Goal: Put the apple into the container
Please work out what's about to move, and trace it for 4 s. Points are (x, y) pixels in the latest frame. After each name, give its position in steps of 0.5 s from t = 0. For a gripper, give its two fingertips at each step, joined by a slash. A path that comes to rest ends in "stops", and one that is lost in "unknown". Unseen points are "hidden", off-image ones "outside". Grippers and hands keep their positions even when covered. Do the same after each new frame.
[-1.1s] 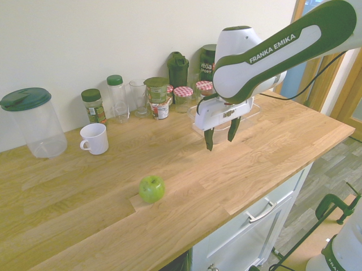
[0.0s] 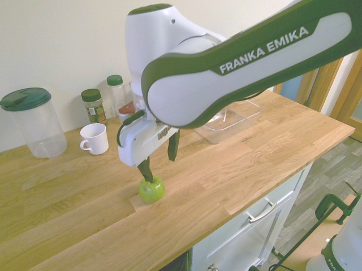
green apple: (152, 189) (152, 189) (151, 189) (151, 188) (157, 147) (213, 107) (235, 104) (235, 110) (232, 112)
robot gripper: (151, 182)/(172, 161) (148, 198)/(165, 172) (149, 203)/(162, 177) (149, 206)/(161, 182) (153, 165)/(168, 147) (207, 120)/(222, 112) (229, 115)/(244, 108) (229, 121)/(244, 115) (226, 123)/(241, 117)

